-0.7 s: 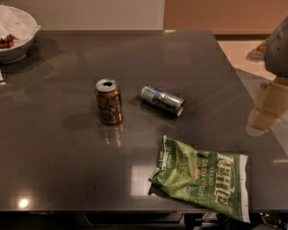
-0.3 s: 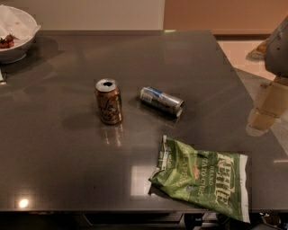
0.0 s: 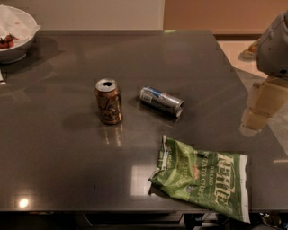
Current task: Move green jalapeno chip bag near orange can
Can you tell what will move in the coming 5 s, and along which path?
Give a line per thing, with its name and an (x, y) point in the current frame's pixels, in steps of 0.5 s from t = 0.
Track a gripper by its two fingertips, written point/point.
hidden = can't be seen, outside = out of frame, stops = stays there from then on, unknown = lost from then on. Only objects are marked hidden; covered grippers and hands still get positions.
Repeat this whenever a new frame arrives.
green jalapeno chip bag: (201, 178) (201, 178) (201, 178) (201, 178) (200, 176) (199, 172) (198, 169) (193, 163) (180, 152) (163, 140) (149, 133)
robot gripper: (247, 133)/(241, 57) (232, 145)/(221, 70) (225, 163)/(207, 86) (225, 181)/(204, 102) (220, 187)/(201, 117) (213, 186)/(198, 130) (206, 185)/(194, 143) (195, 164)/(192, 143) (180, 148)/(180, 135) (163, 137)/(164, 124) (149, 130)/(149, 118)

